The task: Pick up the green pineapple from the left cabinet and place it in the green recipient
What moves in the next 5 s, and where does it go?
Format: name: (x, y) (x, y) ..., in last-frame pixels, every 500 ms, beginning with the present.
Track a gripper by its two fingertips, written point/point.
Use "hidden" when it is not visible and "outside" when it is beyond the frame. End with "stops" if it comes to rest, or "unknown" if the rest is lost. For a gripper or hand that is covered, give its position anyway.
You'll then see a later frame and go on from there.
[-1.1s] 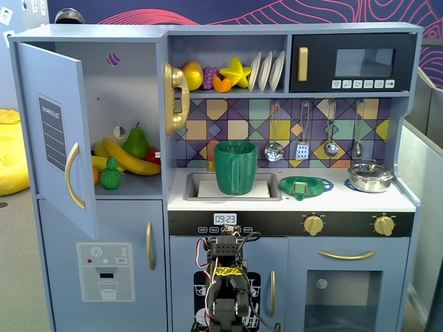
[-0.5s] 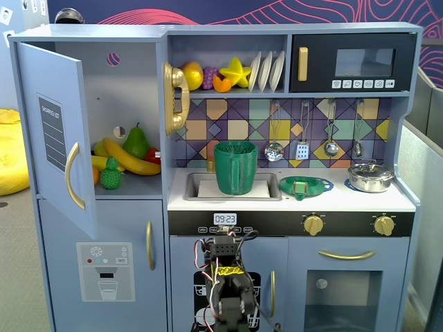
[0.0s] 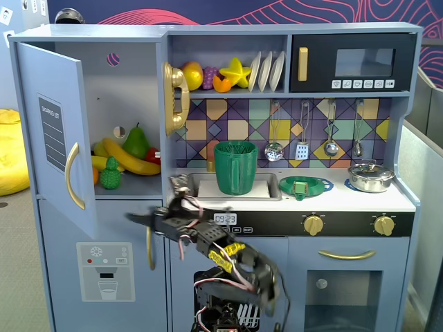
green toy pineapple: (111, 174) (111, 174) (111, 174) (111, 174) (111, 174) (112, 173) (113, 175) (129, 173) (163, 161) hidden hidden
gripper: (144, 200)/(158, 196) (135, 177)/(153, 173) (133, 173)/(152, 168) (126, 170)/(145, 164) (121, 165)/(140, 161) (117, 163)/(135, 158) (113, 163)/(119, 161) (119, 165)/(125, 161) (174, 139)/(181, 137) (221, 106)/(228, 106) (235, 119)/(241, 119)

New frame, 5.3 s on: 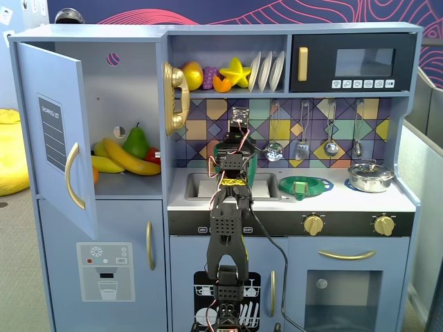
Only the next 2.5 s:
gripper: (240, 122)/(248, 123) (242, 119)/(257, 121) (231, 151)/(245, 151) (228, 266)/(231, 266) (227, 284)/(229, 285) (227, 281)/(232, 282)

